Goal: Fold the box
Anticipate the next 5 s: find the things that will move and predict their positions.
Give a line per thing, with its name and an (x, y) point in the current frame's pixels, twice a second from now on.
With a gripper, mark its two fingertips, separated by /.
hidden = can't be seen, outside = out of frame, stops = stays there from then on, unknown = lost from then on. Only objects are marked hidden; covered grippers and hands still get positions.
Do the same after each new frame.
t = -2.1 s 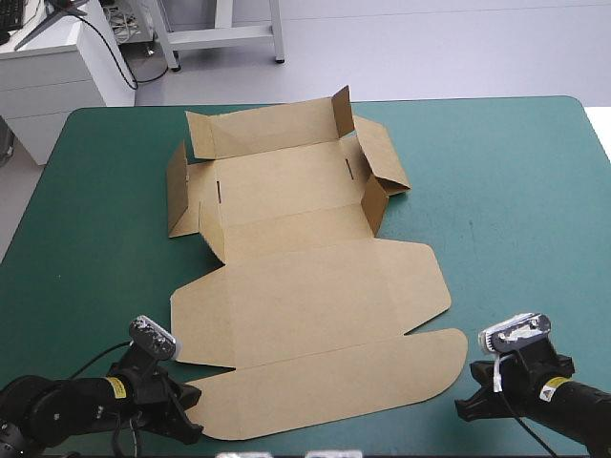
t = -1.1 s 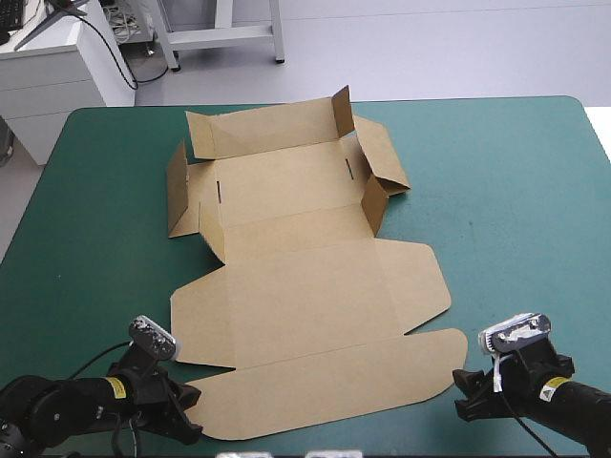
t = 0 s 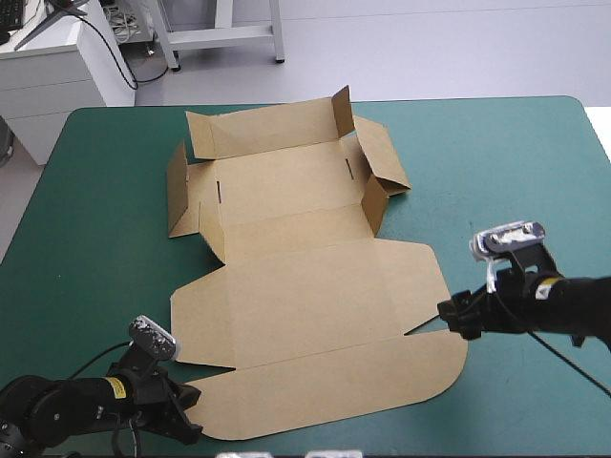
brown cardboard box: (305, 269) (305, 269) (305, 269) (305, 269) (307, 262) (314, 250) (324, 247) (320, 265) (327, 298) (333, 309) (333, 309)
left gripper: (200, 391)/(201, 430) (200, 391)/(201, 430) (200, 391)/(201, 430) (200, 387)/(202, 426) (202, 383)/(203, 423) (204, 378)/(204, 418) (205, 364)/(204, 408) (205, 360)/(203, 405) (211, 361)/(206, 405) (216, 361)/(209, 404) (216, 352)/(210, 396)
right gripper: (439, 307)/(452, 323) (408, 223)/(416, 222) (373, 178)/(380, 180) (367, 194)/(372, 197) (366, 193)/(369, 197) (368, 172)/(371, 177) (365, 160)/(368, 165) (332, 173)/(336, 178) (315, 201)/(320, 205) (314, 207)/(319, 209) (352, 179)/(349, 186)

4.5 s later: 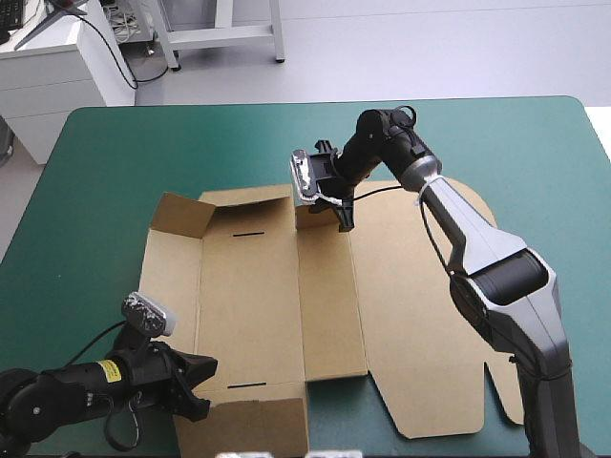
left gripper: (216, 362)/(209, 405) (216, 353)/(209, 397) (217, 344)/(210, 389) (191, 315)/(197, 357) (156, 279)/(178, 315) (139, 263)/(161, 285) (118, 254)/(121, 263) (86, 247)/(86, 266) (92, 262)/(102, 279) (117, 289)/(143, 296) (142, 316)/(183, 313)
right gripper: (311, 209)/(317, 211) (349, 181)/(346, 188) (386, 153)/(375, 165) (421, 186)/(406, 200) (454, 258)/(437, 278) (479, 319)/(462, 354) (479, 340)/(463, 377) (476, 335)/(461, 375) stops

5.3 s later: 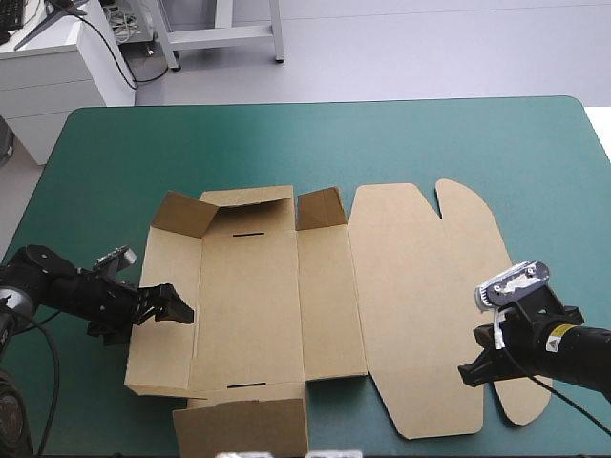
brown cardboard box: (333, 309) (334, 309) (334, 309) (326, 304) (338, 311) (361, 311) (357, 312) (345, 320) (341, 325) (337, 325) (333, 323)
left gripper: (153, 318)/(193, 316) (160, 324)/(184, 322) (166, 329)/(174, 327) (170, 278)/(179, 274) (213, 256)/(220, 252) (262, 249)/(270, 248) (286, 216)/(292, 209) (289, 207)/(294, 197) (289, 220)/(295, 211) (283, 224)/(289, 217) (278, 221)/(283, 214)
right gripper: (475, 332)/(460, 374) (474, 330)/(460, 372) (473, 327)/(459, 369) (483, 292)/(469, 345) (507, 255)/(492, 326) (520, 246)/(503, 321) (519, 246)/(505, 317) (506, 241)/(500, 301) (469, 179)/(466, 212) (433, 135)/(427, 147) (419, 150)/(414, 155)

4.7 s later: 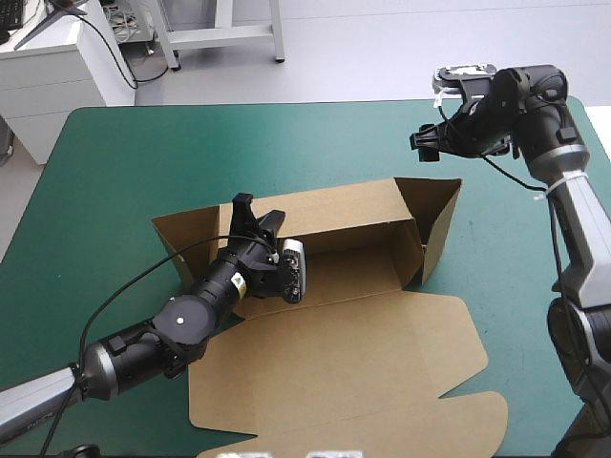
brown cardboard box: (334, 323) (333, 323) (331, 323) (330, 323) (327, 324) (326, 326) (324, 326) (332, 324) (344, 321) (354, 317) (357, 315)
left gripper: (278, 221)/(284, 214) (277, 221)/(283, 214) (277, 221)/(283, 214) (277, 221)/(283, 214) (274, 219)/(280, 212) (273, 219)/(279, 212) (274, 220)/(279, 213) (294, 225)/(293, 207) (327, 233)/(315, 197) (369, 248)/(360, 227) (325, 298)/(302, 203)
right gripper: (420, 135)/(411, 141) (419, 165)/(416, 169) (418, 195)/(421, 197) (415, 235)/(420, 234) (407, 259)/(412, 262) (395, 277)/(400, 282) (377, 266)/(388, 282) (379, 256)/(386, 271) (394, 248)/(390, 255) (405, 241)/(397, 244) (409, 239)/(400, 241)

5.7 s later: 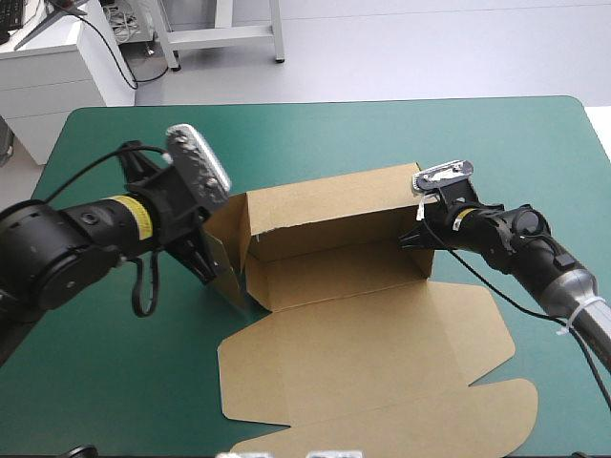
brown cardboard box: (357, 315) (359, 318) (359, 322) (353, 326) (348, 324) (339, 321) (338, 321) (342, 320) (358, 319) (373, 317) (406, 300)
left gripper: (211, 279)/(133, 165) (130, 206)/(157, 260) (130, 237)/(157, 288) (134, 239)/(161, 290) (132, 244)/(160, 293) (127, 253)/(156, 298) (126, 254)/(155, 300) (126, 254)/(155, 300) (128, 257)/(156, 302) stops
right gripper: (409, 239)/(400, 241) (413, 242)/(404, 245) (424, 250)/(415, 252) (420, 249)/(412, 251) (402, 232)/(391, 235) (390, 213)/(373, 216) (402, 189)/(385, 196) (418, 176)/(402, 192) (415, 187)/(397, 198) (412, 199)/(393, 203) (462, 194)/(446, 196)

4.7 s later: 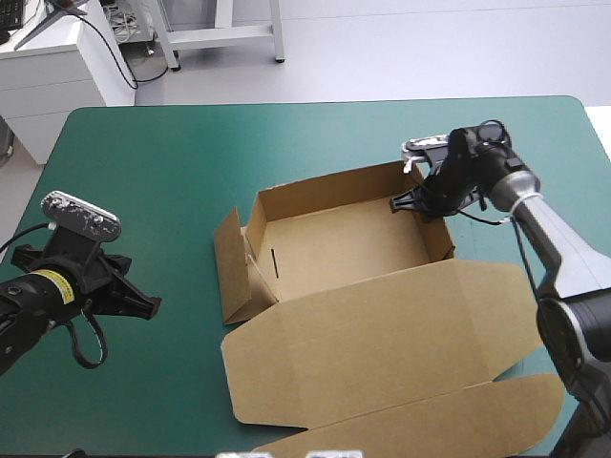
brown cardboard box: (379, 317) (421, 291) (437, 281) (439, 280) (437, 279) (434, 278) (429, 276) (423, 273) (421, 268) (402, 256) (373, 250)
left gripper: (131, 260)/(158, 304) (131, 259)/(158, 304) (137, 265)/(166, 304) (148, 275)/(178, 305) (162, 271)/(183, 290) (188, 251)/(194, 260) (216, 239)/(218, 244) (244, 229)/(246, 235) (257, 209)/(260, 217) (256, 193)/(259, 202) (252, 200)/(256, 209)
right gripper: (411, 203)/(391, 205) (490, 189)/(476, 191) (521, 185)/(510, 187) (525, 189)/(513, 191) (525, 189)/(514, 191) (523, 188)/(511, 190) (520, 185)/(509, 187) (517, 180)/(506, 182) (515, 174)/(504, 176) (480, 165)/(469, 166) (423, 160)/(411, 162)

